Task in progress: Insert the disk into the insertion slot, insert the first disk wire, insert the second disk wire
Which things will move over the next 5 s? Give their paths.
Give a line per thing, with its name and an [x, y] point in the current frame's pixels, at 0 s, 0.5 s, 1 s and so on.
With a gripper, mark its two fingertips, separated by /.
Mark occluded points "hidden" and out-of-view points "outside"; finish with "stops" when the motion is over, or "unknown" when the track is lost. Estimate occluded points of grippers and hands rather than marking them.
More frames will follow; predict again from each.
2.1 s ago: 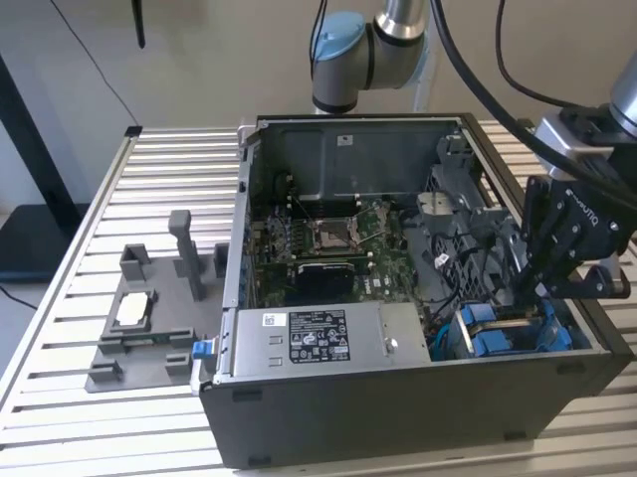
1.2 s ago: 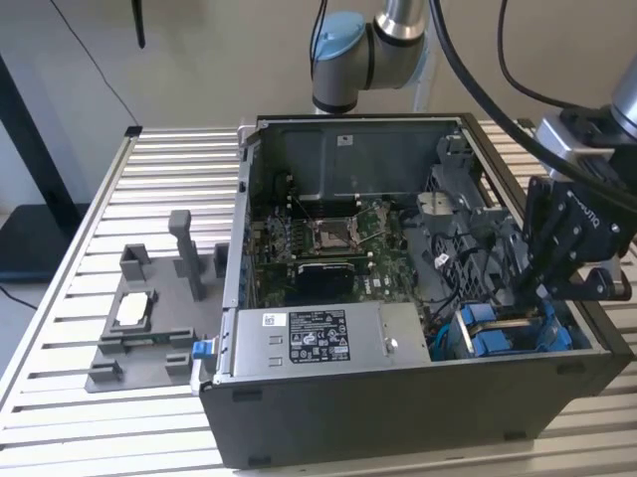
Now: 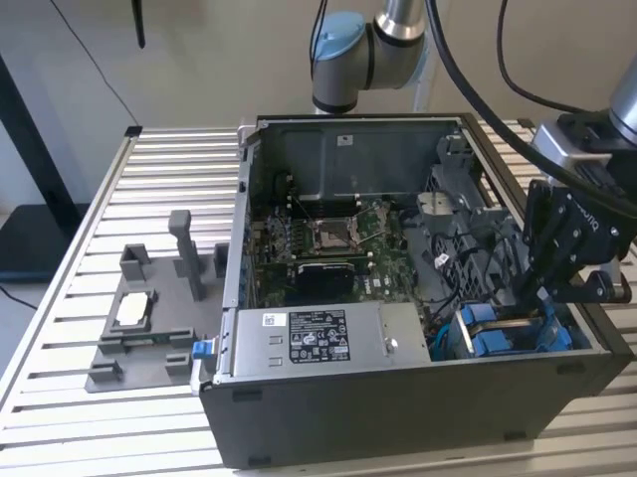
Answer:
black Robotiq gripper: [517, 296]/[523, 307] [516, 298]/[522, 308] [514, 296]/[522, 311] [513, 291]/[524, 313] [520, 282]/[530, 305] [527, 272]/[538, 294] [531, 262]/[543, 284] [533, 253]/[545, 274] [529, 246]/[540, 265] [525, 240]/[536, 259] [521, 236]/[532, 256]

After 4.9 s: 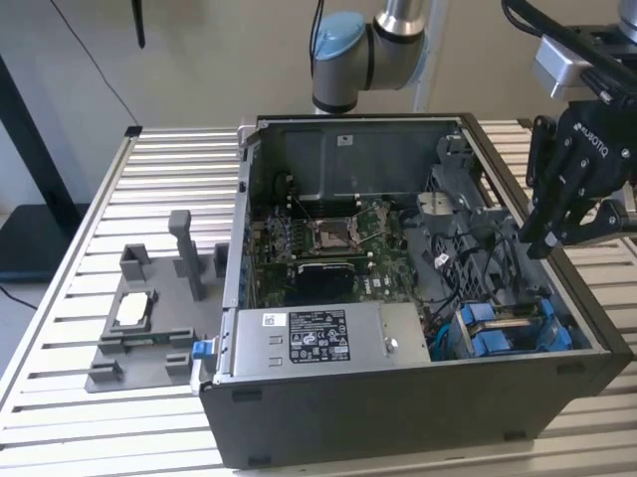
black Robotiq gripper: [523, 236]/[533, 256] [517, 233]/[528, 252] [512, 230]/[523, 248] [507, 227]/[518, 245] [502, 223]/[513, 241] [497, 220]/[508, 238] [492, 221]/[501, 238] [486, 223]/[495, 240] [483, 224]/[492, 240] [479, 224]/[488, 241] [476, 225]/[485, 242]

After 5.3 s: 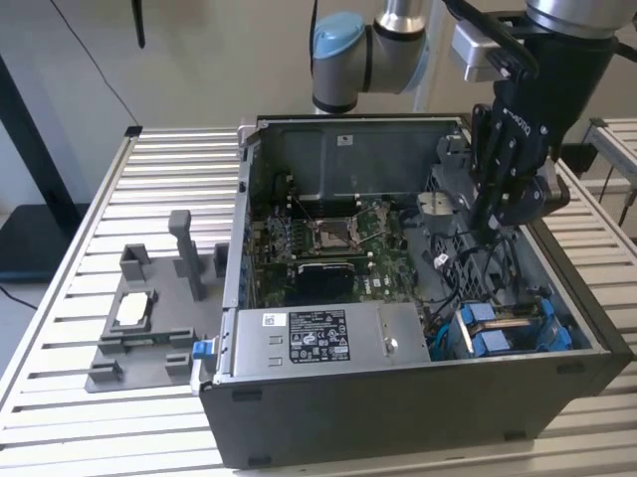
black disk cable connector: [484, 236] [484, 236] [484, 236] [484, 236] [483, 237] [482, 238] [481, 238] [481, 241] [482, 247] [482, 253] [487, 262]
black Robotiq gripper: [474, 226]/[483, 242] [472, 226]/[481, 243] [472, 228]/[481, 245] [473, 230]/[481, 246] [474, 232]/[480, 246] [474, 233]/[480, 245] [475, 235]/[480, 245] [476, 239]/[480, 247] [477, 244]/[481, 252] [477, 249]/[481, 258] [482, 258]/[486, 267]

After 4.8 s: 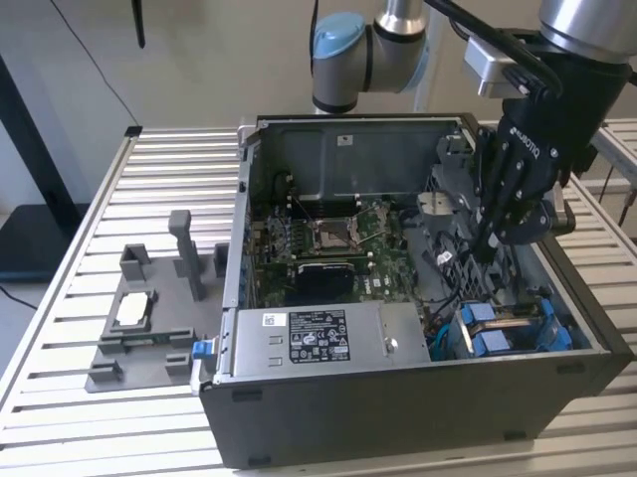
black disk cable connector: [483, 256] [491, 267] [497, 274] [502, 283] [505, 289] [507, 292] [507, 294] stops
black Robotiq gripper: [478, 252]/[482, 261] [485, 262]/[490, 272] [491, 270]/[496, 279] [496, 278]/[501, 288] [499, 284]/[505, 294] [501, 287]/[507, 297] stops

